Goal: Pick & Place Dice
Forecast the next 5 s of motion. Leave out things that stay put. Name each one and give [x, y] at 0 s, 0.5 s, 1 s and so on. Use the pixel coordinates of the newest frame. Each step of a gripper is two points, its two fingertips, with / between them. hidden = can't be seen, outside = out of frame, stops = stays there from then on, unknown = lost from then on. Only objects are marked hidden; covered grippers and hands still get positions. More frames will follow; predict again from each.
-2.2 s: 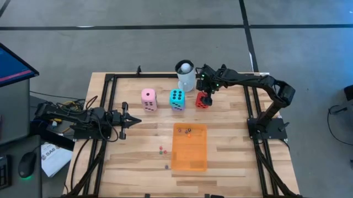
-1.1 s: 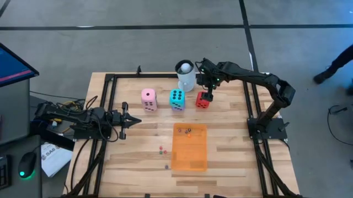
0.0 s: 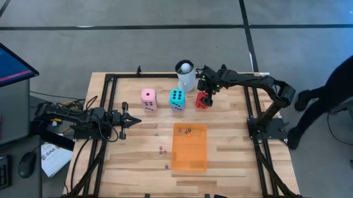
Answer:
large red die: [203, 100] [202, 100] [202, 100] [202, 100] [202, 100] [202, 100] [203, 100] [203, 100] [203, 101] [200, 105] [198, 112]
robot's right gripper: [201, 102]/[204, 90] [200, 99]/[202, 87] [201, 99]/[204, 88] [197, 99]/[204, 90] [197, 98]/[205, 89] [197, 99]/[205, 90] [200, 102]/[208, 93] [200, 102]/[207, 93] [200, 99]/[206, 90] [200, 101]/[205, 91] [198, 118]/[201, 106]

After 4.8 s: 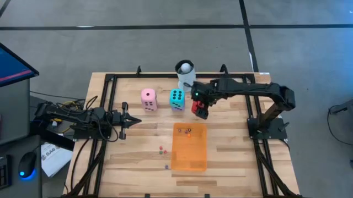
large red die: [199, 107] [196, 120] [194, 130] [194, 136] [193, 144] [193, 152] [194, 155] stops
robot's right gripper: [198, 111]/[202, 100] [197, 126]/[198, 114] [194, 134]/[195, 121] [194, 140]/[196, 126] [194, 148]/[196, 134] [194, 157]/[195, 143] [194, 161]/[195, 147] [196, 163]/[196, 148] stops

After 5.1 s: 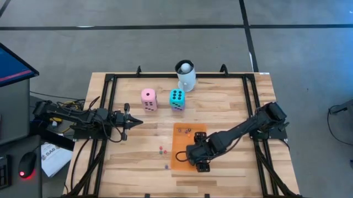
robot's right gripper: [197, 162]/[196, 146] [198, 154]/[197, 136] [201, 132]/[202, 114] [200, 118]/[202, 100] [194, 104]/[195, 87] [192, 93]/[194, 77] [194, 95]/[195, 78] [186, 85]/[192, 70] [181, 88]/[188, 75] stops

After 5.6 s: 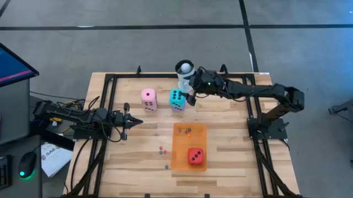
robot's right gripper: [179, 93]/[183, 79] [181, 94]/[185, 81] [181, 92]/[185, 78] [174, 97]/[176, 84] [174, 99]/[175, 86] [175, 101]/[177, 88] [176, 101]/[178, 88] [177, 101]/[179, 88] [174, 104]/[175, 92] [177, 100]/[179, 88] [177, 103]/[178, 91]

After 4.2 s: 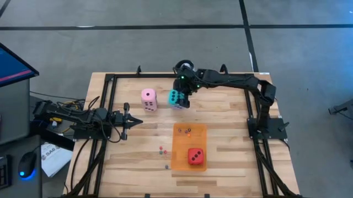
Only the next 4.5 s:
large turquoise die: [176, 98] [178, 95] [179, 100] [180, 110] [180, 120] [181, 134] [182, 140] stops
robot's right gripper: [176, 102]/[177, 89] [177, 100]/[179, 88] [178, 106]/[178, 94] [181, 111]/[180, 98] [182, 127]/[179, 113] [182, 142]/[179, 129] [182, 152]/[179, 137] [185, 141]/[183, 126] [188, 128]/[186, 114] [190, 121]/[189, 107]

